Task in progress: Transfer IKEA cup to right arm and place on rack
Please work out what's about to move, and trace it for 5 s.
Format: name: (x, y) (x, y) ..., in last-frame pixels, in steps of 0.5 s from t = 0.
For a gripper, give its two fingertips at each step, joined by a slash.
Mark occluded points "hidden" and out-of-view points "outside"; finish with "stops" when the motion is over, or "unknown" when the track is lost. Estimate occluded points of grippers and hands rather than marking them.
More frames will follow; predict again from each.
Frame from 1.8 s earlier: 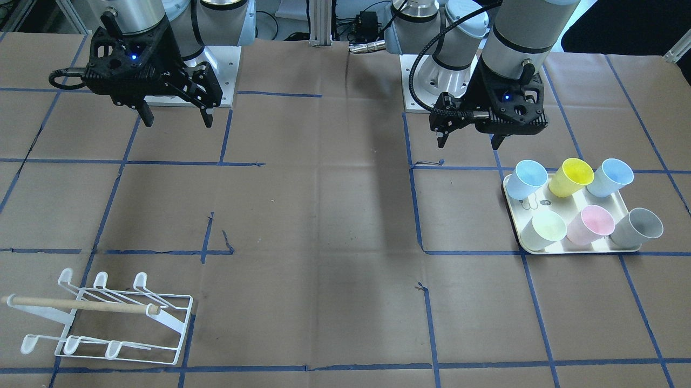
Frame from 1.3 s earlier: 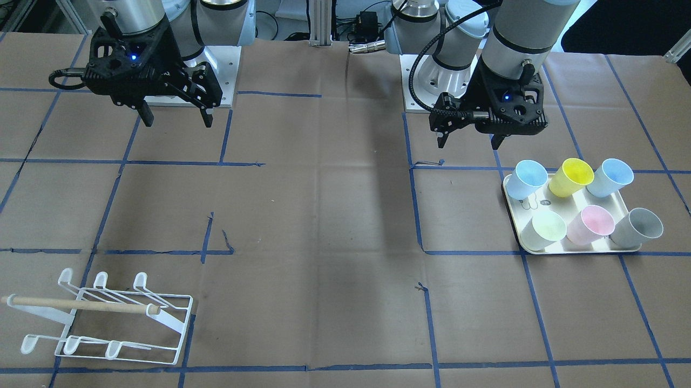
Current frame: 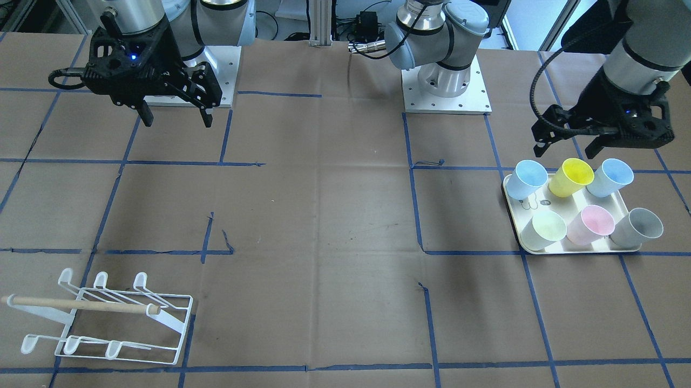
white cup: (544, 230) (544, 230) (544, 230) (544, 230) (544, 230) (549, 232) (555, 236) (569, 233) (583, 227) (525, 221) (469, 225)
robot's left gripper: (585, 155)/(538, 154) (602, 165)/(557, 162) (587, 200)/(545, 198) (558, 219)/(520, 218) (546, 219)/(510, 218) (547, 221)/(518, 221) (539, 226)/(536, 225) (561, 228)/(560, 228) (574, 214)/(573, 214) (515, 204)/(514, 204) (456, 206)/(455, 206)
robot's right gripper: (208, 124)/(154, 123) (208, 124)/(154, 124) (208, 128)/(154, 127) (208, 130)/(155, 129) (208, 130)/(155, 130) (209, 131)/(155, 131) (209, 131)/(155, 131) (207, 138)/(152, 138) (225, 156)/(170, 163) (235, 161)/(194, 170) (238, 146)/(225, 164)

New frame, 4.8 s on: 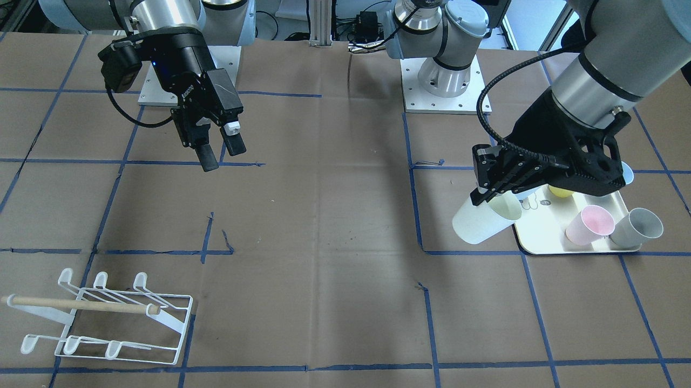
white cup: (487, 218) (433, 239) (385, 237) (343, 215) (321, 197) (320, 193) (320, 191) (320, 191) (320, 189) (315, 189) (291, 201)
robot's left gripper: (475, 202)/(474, 202) (422, 212)/(421, 211) (385, 212)/(384, 211) (342, 188)/(341, 187) (320, 173)/(320, 171) (320, 167)/(319, 166) (320, 167)/(319, 166) (320, 168)/(320, 167) (320, 168)/(320, 166) (326, 175)/(317, 162) (347, 188)/(318, 146)
robot's right gripper: (238, 154)/(214, 169) (235, 134)/(238, 154) (237, 138)/(243, 155) (266, 148)/(273, 158) (284, 163)/(288, 170) (292, 188)/(294, 191) (309, 202)/(309, 203) (317, 207)/(315, 207) stops

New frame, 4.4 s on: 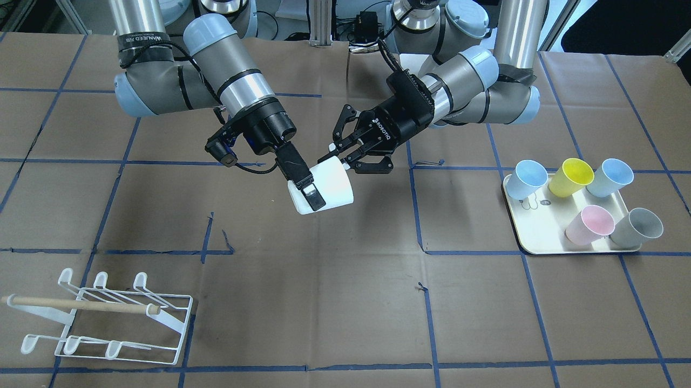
white cup: (321, 186) (296, 198) (272, 210) (244, 224) (162, 261) (83, 298) (82, 317) (81, 336) (83, 348) (92, 348) (113, 352)
robot's left gripper: (323, 171)/(319, 165) (342, 186)/(316, 148) (379, 200)/(345, 158) (444, 235)/(403, 200) (504, 252)/(458, 241) (506, 200)/(457, 200) (506, 157)/(456, 158) (501, 146)/(452, 147) (514, 145)/(465, 144) (565, 137)/(519, 135) (578, 128)/(537, 126)
robot's right gripper: (320, 209)/(318, 209) (320, 209)/(319, 209) (316, 214)/(313, 215) (244, 246)/(239, 250) (148, 279)/(127, 284) (91, 318)/(55, 321) (90, 353)/(52, 354) (86, 365)/(49, 365) (88, 374)/(52, 373) (100, 372)/(64, 371) (106, 368)/(66, 365)

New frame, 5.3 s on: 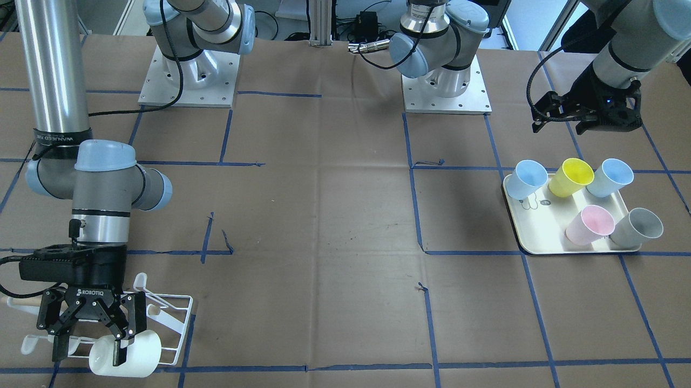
light blue cup: (526, 179) (526, 179) (526, 179) (526, 179) (531, 182) (536, 184) (541, 189) (547, 207) (554, 224) (497, 232) (438, 232)
robot's left gripper: (575, 132)/(535, 130) (548, 155)/(512, 153) (533, 165)/(499, 164) (531, 169)/(497, 168) (534, 174)/(501, 173) (531, 177)/(510, 177) (533, 180)/(532, 180) (565, 187)/(565, 187) (557, 207)/(556, 207) (490, 218)/(489, 217) (427, 204)/(426, 203)
robot's right gripper: (114, 364)/(62, 360) (128, 356)/(69, 355) (151, 318)/(82, 324) (230, 257)/(171, 272) (275, 231)/(237, 248) (300, 211)/(276, 226) (294, 205)/(281, 217) (290, 204)/(279, 217) (289, 205)/(279, 217) (289, 206)/(278, 217) (286, 186)/(276, 197)

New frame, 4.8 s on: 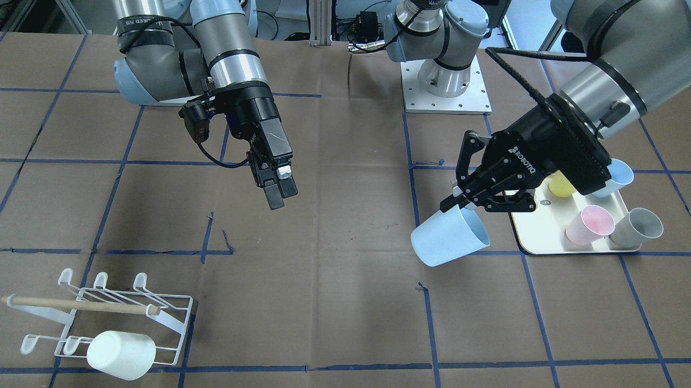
light blue cup: (450, 235) (415, 227) (380, 218) (366, 204) (353, 190) (341, 177) stops
robot's left gripper: (445, 211)/(444, 210) (402, 191)/(401, 190) (374, 191)/(373, 190) (344, 170)/(343, 169) (338, 155)/(337, 154) (337, 154)/(337, 153) (338, 155)/(337, 154) (338, 155)/(337, 154) (338, 155)/(337, 154) (338, 154)/(337, 153) (343, 157)/(336, 149)
robot's right gripper: (288, 197)/(278, 208) (283, 172)/(274, 184) (283, 168)/(280, 179) (293, 166)/(299, 173) (303, 173)/(309, 176) (325, 176)/(327, 178) (329, 180)/(330, 181) (333, 186)/(334, 187) (335, 191)/(336, 191) stops

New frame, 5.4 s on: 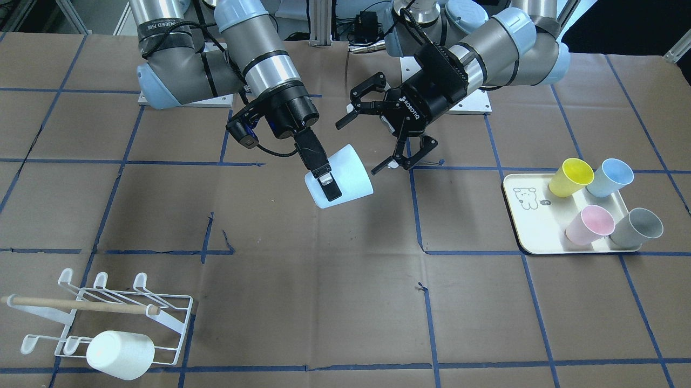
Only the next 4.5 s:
light blue cup: (339, 177) (276, 203) (213, 229) (141, 262) (66, 297) (14, 324) (15, 332) (16, 340) (25, 347) (46, 351)
robot's left gripper: (370, 172)/(340, 133) (447, 193)/(405, 154) (505, 232)/(458, 216) (508, 198)/(459, 197) (500, 149)/(451, 151) stops
robot's right gripper: (334, 198)/(334, 198) (287, 221)/(287, 224) (216, 248)/(204, 253) (136, 272)/(106, 274) (47, 306)/(1, 304) outside outside outside (11, 365)/outside (23, 358)/outside

